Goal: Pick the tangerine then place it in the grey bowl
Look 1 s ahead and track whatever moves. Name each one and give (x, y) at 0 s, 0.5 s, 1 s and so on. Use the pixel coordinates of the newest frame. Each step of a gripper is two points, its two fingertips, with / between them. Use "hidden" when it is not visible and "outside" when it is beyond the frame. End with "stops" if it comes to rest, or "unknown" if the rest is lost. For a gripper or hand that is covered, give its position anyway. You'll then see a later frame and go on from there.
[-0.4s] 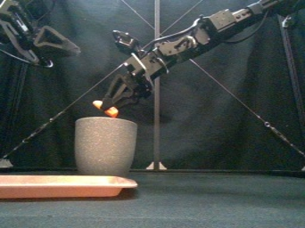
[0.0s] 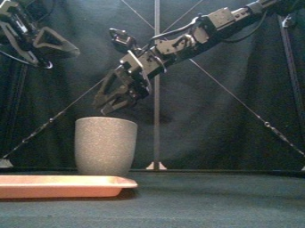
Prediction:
right gripper: (94, 107)/(102, 113) (120, 83)/(125, 94) (171, 53)/(171, 68)

